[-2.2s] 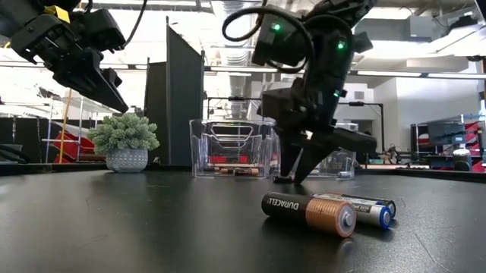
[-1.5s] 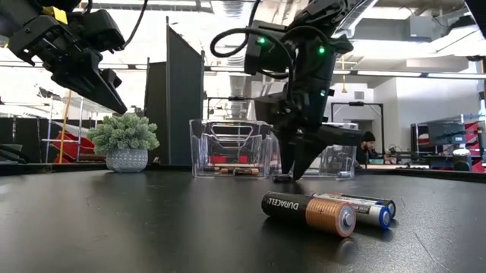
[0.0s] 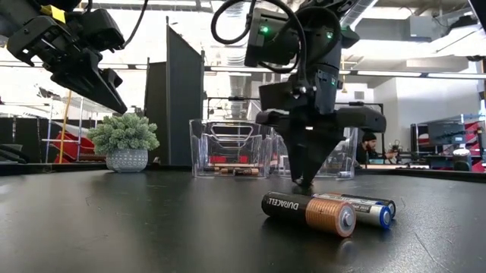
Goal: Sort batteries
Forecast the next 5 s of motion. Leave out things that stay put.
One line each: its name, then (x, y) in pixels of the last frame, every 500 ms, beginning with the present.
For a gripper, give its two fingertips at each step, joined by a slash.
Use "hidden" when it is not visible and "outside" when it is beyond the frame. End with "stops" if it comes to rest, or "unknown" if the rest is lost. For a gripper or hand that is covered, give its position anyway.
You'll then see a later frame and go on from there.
black and copper battery: (305, 182) (309, 182) (305, 182) (280, 181) (280, 181) (280, 181) (282, 182) (283, 182) (270, 163) (247, 130) (223, 98)
right gripper: (295, 183)/(306, 190) (297, 184)/(306, 190) (294, 179)/(300, 182) (269, 150)/(273, 152) (273, 149)/(278, 150) (272, 161)/(282, 162) (269, 179)/(279, 182) (268, 186)/(276, 189) (255, 166)/(261, 168) (233, 131)/(238, 133) (211, 96)/(215, 98)

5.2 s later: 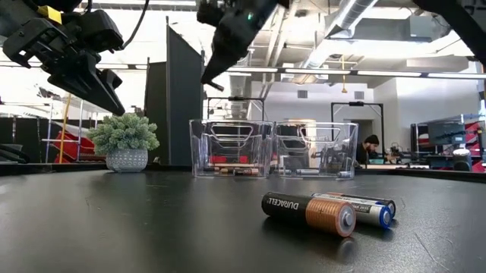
black and copper battery: (214, 85) (225, 144) (228, 163) (229, 171) stops
left gripper: (121, 117)/(125, 112) (117, 119)/(121, 115) (117, 119)/(121, 115) (117, 119)/(121, 115) (116, 119)/(121, 115) (115, 120)/(120, 116) (113, 122)/(118, 118) (106, 119)/(116, 116) (93, 108)/(113, 108) (76, 117)/(101, 119) (50, 190)/(65, 185)
right gripper: (202, 82)/(206, 84) (221, 142)/(226, 144) (223, 160)/(228, 162) (220, 160)/(229, 162) (236, 114)/(242, 118) (261, 85)/(266, 90) (301, 82)/(306, 88) (328, 82)/(334, 89) (339, 87)/(345, 92) (347, 90)/(353, 94) (349, 88)/(355, 92)

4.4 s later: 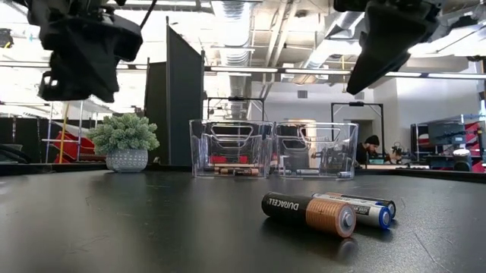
left gripper: (82, 99)/(111, 102) (49, 189)/(62, 186) (54, 197)/(77, 184) (11, 161)/(30, 164) outside outside outside outside outside outside outside
right gripper: (347, 90)/(353, 95) (349, 89)/(355, 93) (349, 84)/(355, 89) (349, 83)/(355, 88) (331, 65)/(337, 71) (302, 58)/(308, 71) (298, 62)/(305, 75) (297, 66)/(305, 79) (295, 68)/(303, 80) (295, 68)/(303, 80) (317, 76)/(325, 86)

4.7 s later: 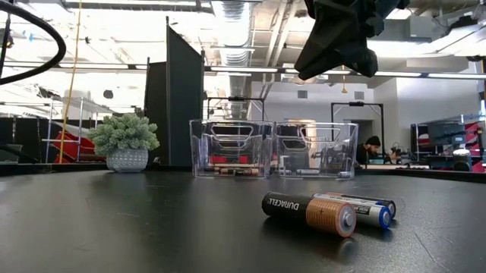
silver and blue battery: hidden hidden (6, 184) (90, 158) (203, 114) (260, 88) (286, 117) (299, 153) (300, 160) (302, 172) (304, 172)
left gripper: outside outside (2, 186)/(9, 182) (93, 159)/(100, 155) (209, 114)/(215, 110) (261, 88)/(268, 84) (284, 117)/(290, 114) (297, 153)/(303, 150) (296, 156)/(304, 154) (292, 150)/(303, 147) (274, 113)/(281, 111)
right gripper: (295, 68)/(303, 80) (332, 81)/(340, 90) (369, 94)/(376, 99) (388, 99)/(396, 103) (392, 99)/(399, 103) (372, 102)/(380, 107) (356, 104)/(366, 111) stops

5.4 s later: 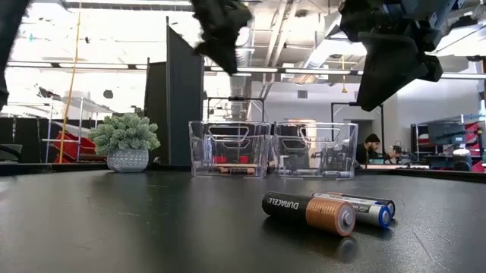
left gripper: (230, 76)/(236, 73) (129, 83)/(139, 80) (27, 90)/(42, 86) (0, 108)/(1, 105) outside outside outside outside outside outside outside
right gripper: (357, 104)/(368, 111) (361, 101)/(371, 109) (365, 98)/(374, 107) (363, 97)/(374, 107) (364, 97)/(374, 107) stops

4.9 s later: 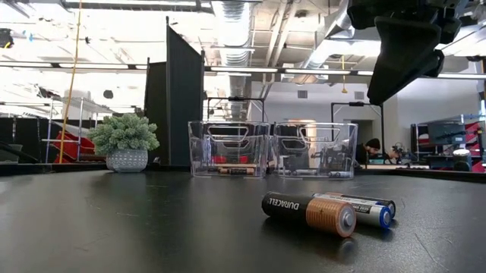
silver and blue battery: hidden hidden hidden hidden hidden (109, 172) (207, 121) (263, 91) (297, 121) (298, 153) (292, 170)
left gripper: outside outside outside outside outside (105, 176)/(112, 174) (204, 122)/(210, 119) (258, 91)/(264, 87) (294, 121)/(299, 118) (295, 153)/(301, 151) (289, 160)/(294, 157)
right gripper: (368, 96)/(376, 105) (367, 96)/(376, 105) (367, 96)/(376, 105) (371, 95)/(379, 105) (376, 94)/(383, 104) (374, 94)/(383, 104) (368, 96)/(378, 105) (355, 99)/(367, 108) (345, 104)/(356, 113) stops

